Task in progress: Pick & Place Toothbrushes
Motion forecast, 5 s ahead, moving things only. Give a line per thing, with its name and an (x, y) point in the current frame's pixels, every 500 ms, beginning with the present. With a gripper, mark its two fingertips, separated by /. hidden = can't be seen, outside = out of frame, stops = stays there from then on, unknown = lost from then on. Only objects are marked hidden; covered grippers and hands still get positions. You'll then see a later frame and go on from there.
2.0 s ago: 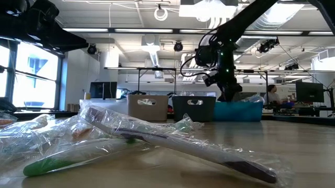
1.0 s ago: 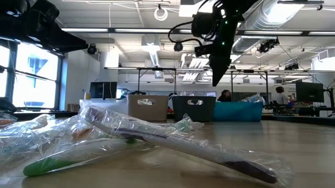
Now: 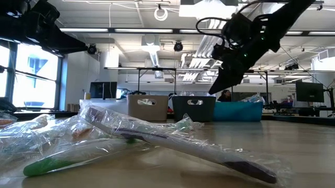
robot's right gripper: (210, 93)/(210, 93) (207, 91)/(207, 91) (190, 57)/(190, 57) (181, 42)/(181, 42) (180, 52)/(180, 52) (171, 72)/(171, 72) (173, 93)/(173, 93) (192, 105)/(192, 105) (176, 95)/(175, 95) (192, 102)/(184, 102) (192, 125)/(183, 123)

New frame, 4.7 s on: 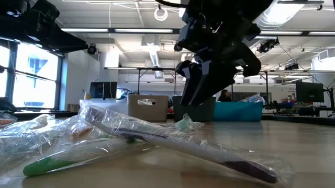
wrapped green toothbrush: (153, 125) (153, 125) (153, 125) (157, 125) (160, 124) (160, 84) (172, 45) (203, 34) (223, 48) (220, 59) (213, 41)
robot's right gripper: (192, 105)/(184, 104) (193, 133)/(184, 130) (191, 133)/(184, 131) (192, 134)/(185, 132) (189, 132)/(188, 132) (187, 98)/(186, 98) (191, 47)/(191, 47) (227, 42)/(227, 42) (254, 61)/(254, 61) (237, 71)/(237, 71) (222, 55)/(222, 55)

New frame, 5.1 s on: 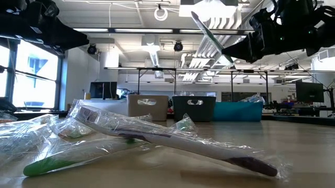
wrapped green toothbrush: (212, 38) (209, 40) (208, 37) (207, 34) (206, 30) (206, 36) (206, 39) (207, 39) (207, 40) (207, 41) (203, 41)
robot's left gripper: (89, 43)/(88, 39) (97, 45)/(95, 40) (105, 44)/(103, 38) (118, 44)/(116, 38) (151, 50)/(151, 44) (183, 33)/(182, 28) (196, 33)/(198, 28) (200, 31)/(201, 26) (201, 30)/(201, 29) (201, 31)/(201, 30) (199, 31)/(199, 31)
robot's right gripper: (221, 52)/(221, 53) (219, 56)/(219, 56) (216, 52)/(216, 52) (216, 49)/(215, 49) (216, 48)/(215, 48) (215, 54)/(215, 54) (215, 54)/(215, 54) (215, 55)/(215, 55) (216, 55)/(215, 55) (216, 54)/(215, 55) (218, 50)/(214, 56)

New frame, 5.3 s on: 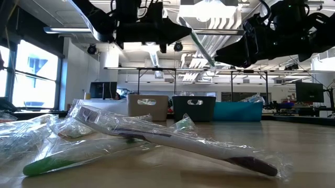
wrapped green toothbrush: (197, 42) (170, 60) (155, 80) (157, 94) (156, 99) (152, 102) (149, 104) stops
robot's left gripper: (192, 32)/(192, 31) (168, 49)/(168, 49) (154, 67)/(154, 67) (158, 86)/(158, 86) (156, 90)/(159, 88) (157, 83)/(162, 80) (153, 90)/(159, 87) (159, 86)/(162, 85) (161, 80)/(161, 80) (148, 65)/(148, 65) (139, 43)/(139, 43)

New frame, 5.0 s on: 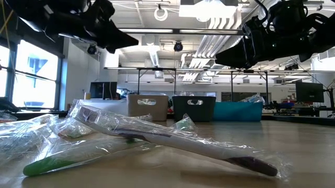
wrapped purple toothbrush: (178, 142) (178, 142) (178, 142) (178, 142) (178, 142) (178, 142) (178, 142) (175, 141) (171, 139) (172, 138) (171, 126)
robot's left gripper: (139, 43)/(139, 43) (138, 38)/(138, 38) (140, 31)/(140, 31) (143, 14)/(143, 14) (136, 31)/(136, 31) (135, 39)/(120, 28) (127, 82)/(110, 71) (124, 120)/(106, 114) (116, 141)/(94, 134) (112, 142)/(98, 138) (110, 137)/(108, 136)

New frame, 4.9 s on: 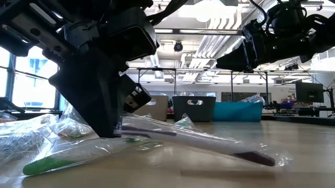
wrapped purple toothbrush: (173, 136) (165, 84) (150, 30) (142, 38) (131, 51) (119, 68) (107, 85) (110, 79) (108, 96) (108, 98) (107, 100)
robot's left gripper: (112, 137)/(109, 136) (117, 86)/(115, 85) (132, 37)/(131, 36) (133, 36)/(133, 36) (118, 57)/(118, 56) (104, 65)/(105, 65) (100, 86)/(100, 86) (106, 82)/(106, 82) (105, 96)/(106, 96) (104, 103)/(104, 103) (103, 105)/(104, 105)

